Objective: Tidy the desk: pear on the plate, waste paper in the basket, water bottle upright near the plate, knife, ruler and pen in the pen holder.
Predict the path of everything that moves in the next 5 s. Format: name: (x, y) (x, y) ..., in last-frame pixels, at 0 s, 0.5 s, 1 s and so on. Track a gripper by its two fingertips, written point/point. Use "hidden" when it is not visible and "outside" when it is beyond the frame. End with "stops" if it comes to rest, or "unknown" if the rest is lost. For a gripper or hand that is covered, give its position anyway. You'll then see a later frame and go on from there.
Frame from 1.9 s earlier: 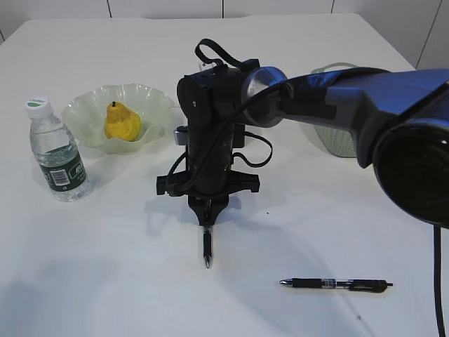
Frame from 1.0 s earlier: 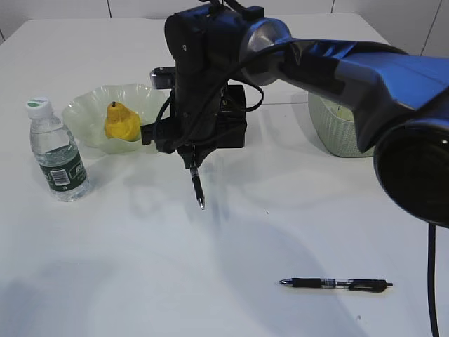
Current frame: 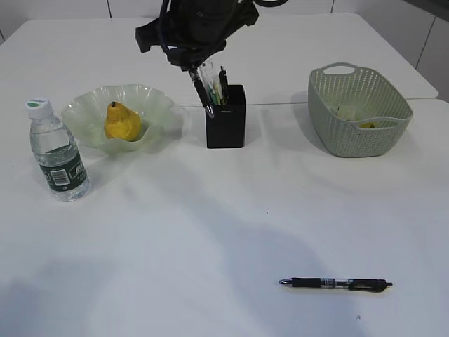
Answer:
black retractable pen: (192, 70) (196, 68) (192, 76) (202, 59) (217, 34) (212, 41) (224, 33) (221, 46) (227, 61) (230, 66) (225, 93)
robot's right gripper: (186, 64)/(192, 62) (197, 61)/(202, 58) (189, 74)/(194, 71) (197, 62)/(202, 59) (212, 25)/(217, 23) (207, 35)/(212, 34) (221, 30)/(226, 29) (216, 40)/(220, 39) (227, 54)/(232, 53) (227, 59)/(232, 58) (227, 64)/(235, 62)

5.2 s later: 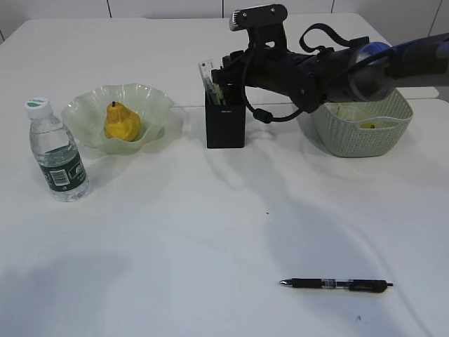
robot's right gripper: (225, 64)/(237, 62) (228, 64)/(240, 62) (248, 43)/(263, 42) (284, 3)/(301, 4) (321, 11)/(341, 10) (336, 39)/(356, 37) (345, 57)/(366, 53) (335, 65)/(354, 61) (343, 50)/(363, 46) (417, 45)/(440, 40) outside

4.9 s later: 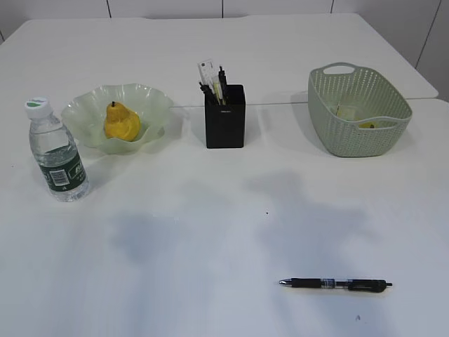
robot's left gripper: outside (9, 184)/(24, 210) (52, 197)/(62, 227) (105, 225)/(111, 257) (125, 225)/(133, 255) (162, 193)/(172, 221) (258, 217)/(264, 250) (296, 255)/(302, 291) (300, 255)/(306, 290) (307, 256)/(314, 291) (308, 264)/(315, 298)

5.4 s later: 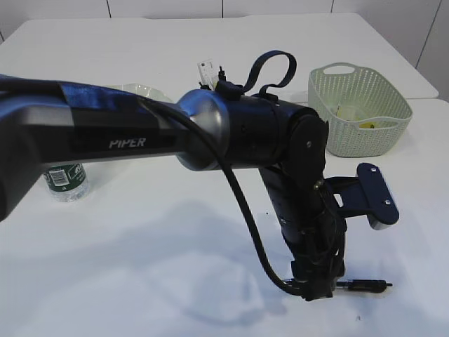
black retractable pen: (336, 284) (336, 284) (336, 284) (336, 284) (336, 284) (336, 284) (336, 285) (335, 285) (336, 288) (338, 292) (339, 295)
robot's left gripper: (324, 253)/(332, 286) (317, 266)/(324, 298) (314, 273)/(321, 305) (313, 276)/(319, 306) (313, 276)/(320, 306) (314, 276)/(321, 306) (310, 284)/(315, 308) (309, 286)/(314, 309) (310, 290)/(313, 304) (311, 293)/(313, 301) (311, 295)/(312, 302)

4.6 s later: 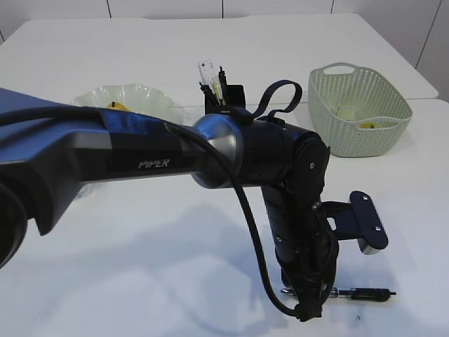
black retractable pen: (338, 293) (339, 295) (338, 301) (338, 297) (340, 263) (333, 216) (320, 161) (324, 112) (331, 64) (333, 53) (324, 71)
robot's left gripper: (311, 293)/(313, 301) (311, 296)/(312, 301) (308, 301)/(309, 305) (313, 295)/(314, 300) (315, 272)/(317, 275) (312, 228)/(315, 231) (304, 177)/(307, 179) (308, 129)/(311, 131) (316, 86)/(320, 87) (315, 64)/(319, 65) (316, 98)/(320, 99)

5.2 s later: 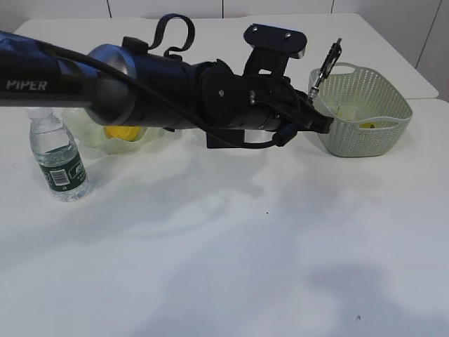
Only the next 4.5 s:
black retractable pen: (316, 87) (301, 75) (289, 72) (261, 66) (239, 66) (235, 77) (229, 89) (225, 95) (220, 96) (218, 97)
robot's left gripper: (308, 108)/(312, 110) (295, 101)/(300, 102) (280, 103)/(284, 104) (258, 96)/(263, 97) (231, 93)/(236, 94) (232, 115)/(237, 116) (217, 122)/(221, 123) (213, 122)/(217, 124) (210, 126)/(214, 127) (210, 127)/(214, 128)
robot's right gripper: outside outside outside outside (400, 147)/(421, 142) (338, 127)/(356, 123) (309, 107)/(326, 106) (291, 69)/(307, 72) (288, 48)/(304, 56) (264, 50)/(289, 69)

